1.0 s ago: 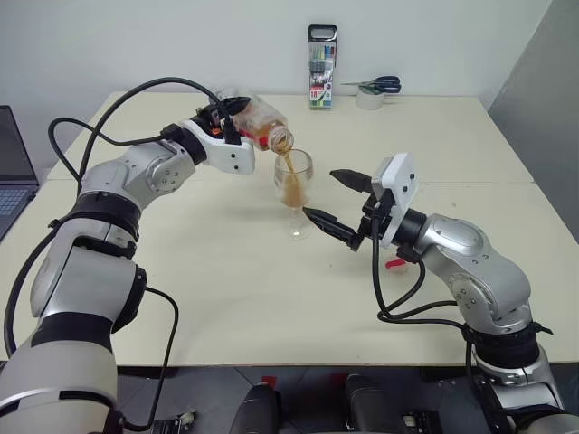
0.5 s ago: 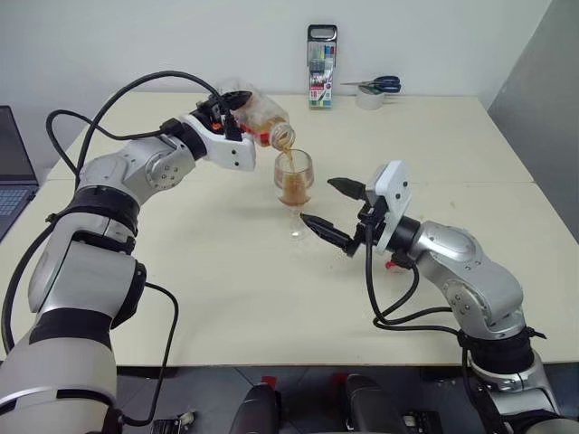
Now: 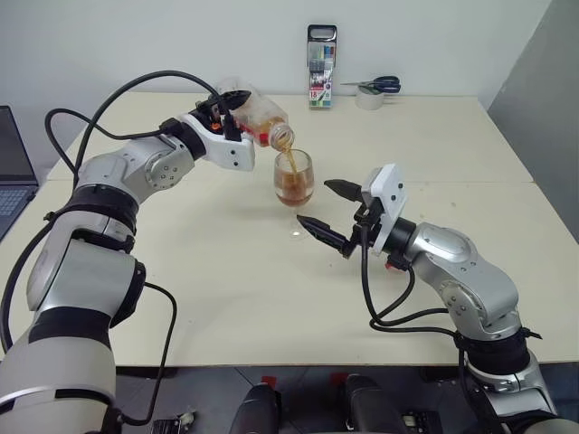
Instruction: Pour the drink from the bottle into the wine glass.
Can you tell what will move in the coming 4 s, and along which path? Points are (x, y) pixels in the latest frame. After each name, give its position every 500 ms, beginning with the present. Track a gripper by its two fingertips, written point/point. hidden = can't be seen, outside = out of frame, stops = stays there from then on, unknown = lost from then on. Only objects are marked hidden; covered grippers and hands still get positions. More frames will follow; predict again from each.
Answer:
clear bottle with red strap: (252, 111) (252, 112) (252, 114) (228, 115) (199, 163) (193, 179) (194, 181) (197, 182) (202, 182)
left gripper: (252, 91)/(238, 119) (252, 92)/(238, 120) (252, 94)/(239, 122) (238, 120)/(211, 116) (215, 170)/(181, 168) (215, 189)/(178, 187) (220, 198)/(174, 193) (223, 211)/(174, 200) (215, 221)/(172, 212)
right gripper: (296, 215)/(323, 182) (295, 215)/(323, 182) (295, 210)/(324, 177) (292, 222)/(317, 184) (282, 240)/(304, 199) (277, 242)/(299, 202) (274, 241)/(296, 201) (289, 250)/(311, 213) (322, 231)/(355, 215)

